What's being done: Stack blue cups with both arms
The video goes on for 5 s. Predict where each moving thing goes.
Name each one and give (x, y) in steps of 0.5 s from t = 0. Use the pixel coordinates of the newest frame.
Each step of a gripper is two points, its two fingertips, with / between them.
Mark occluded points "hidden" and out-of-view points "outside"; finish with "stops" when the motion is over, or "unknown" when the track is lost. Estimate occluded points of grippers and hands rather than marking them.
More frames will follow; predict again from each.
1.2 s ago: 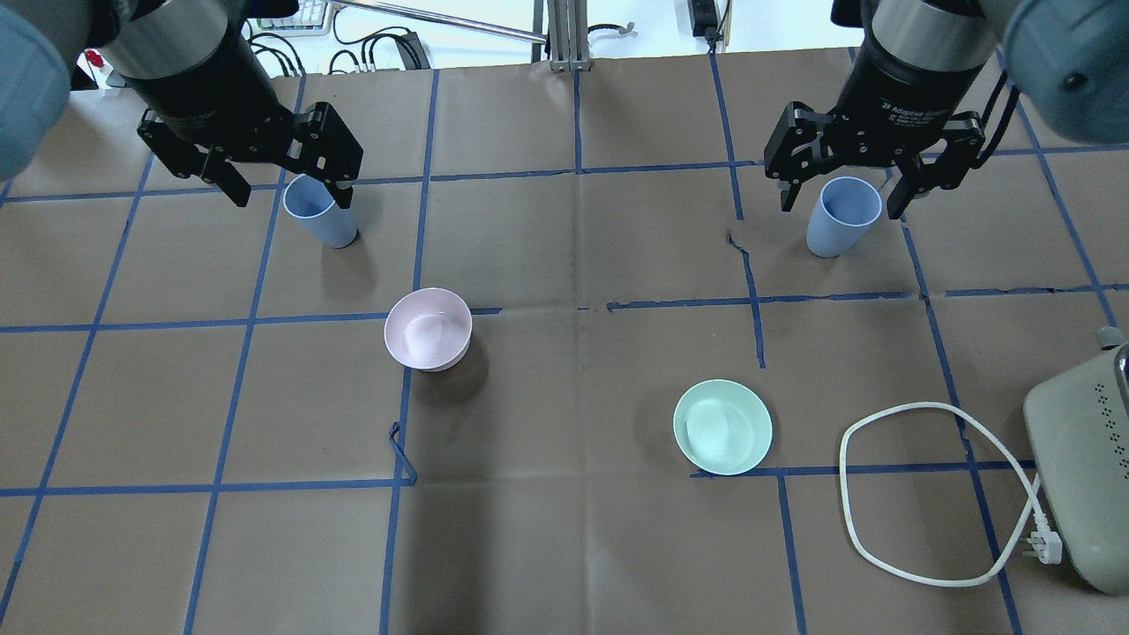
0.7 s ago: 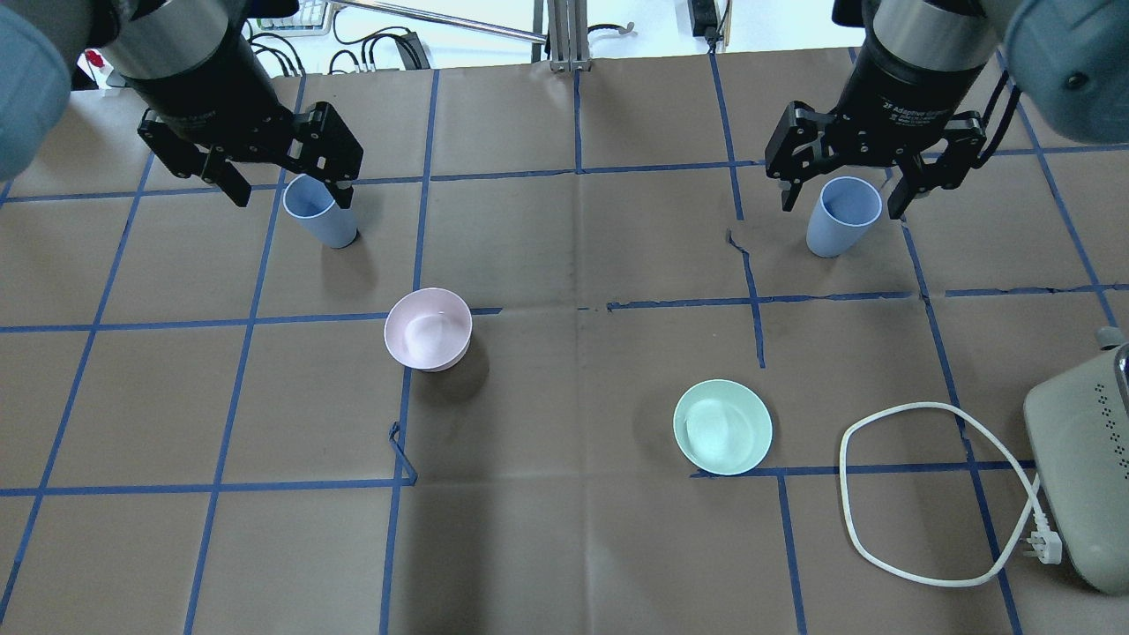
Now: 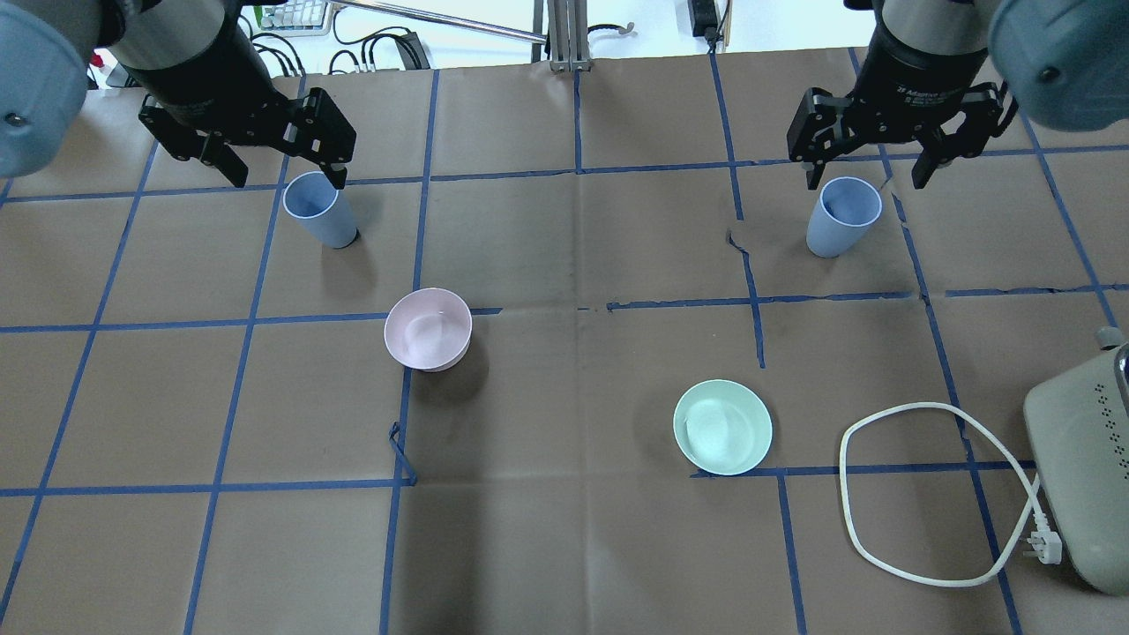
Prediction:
blue cup: (321, 210) (321, 210) (321, 210) (321, 210) (321, 210) (322, 209) (356, 185) (440, 172) (515, 186) (573, 210) (580, 213)
blue cup: (843, 215) (843, 215) (843, 215) (843, 215) (843, 215) (846, 215) (880, 174) (899, 153) (902, 151) (900, 152) (845, 138)
robot's left gripper: (246, 179)/(337, 180) (223, 155)/(306, 151) (262, 147)/(332, 150) (295, 170)/(357, 177) (316, 197)/(370, 202) (338, 206)/(362, 208) (367, 184)/(370, 184) (491, 160)/(494, 160) (586, 199)/(590, 199) (570, 199)/(605, 204) (499, 166)/(569, 174)
robot's right gripper: (818, 181)/(914, 182) (895, 121)/(979, 121) (884, 115)/(957, 111) (852, 183)/(916, 179) (846, 215)/(897, 212) (868, 213)/(877, 212) (904, 169)/(908, 168) (936, 147)/(940, 147) (934, 147)/(938, 146) (933, 146)/(937, 146) (923, 140)/(928, 140)

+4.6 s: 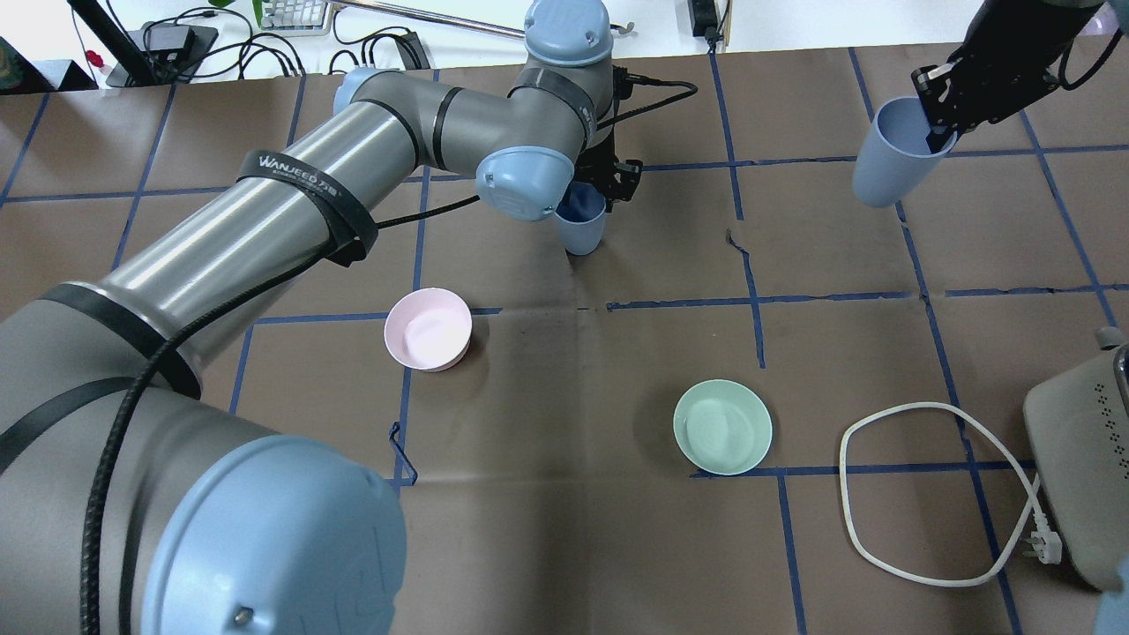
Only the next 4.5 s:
blue cup: (900, 152) (837, 137) (750, 123) (649, 143) (570, 166) (575, 178) (579, 190) stops
robot's left gripper: (565, 195)/(606, 201) (485, 164)/(556, 172) (310, 149)/(396, 150) (270, 197)/(359, 197) stops
robot's right gripper: (933, 146)/(937, 146) (916, 139)/(921, 139) (784, 121)/(788, 121) (623, 137)/(627, 138) (599, 161)/(603, 161) (600, 181)/(604, 182) (596, 182)/(623, 187) (639, 132)/(712, 143) (736, 174)/(826, 178) (773, 213)/(866, 222)

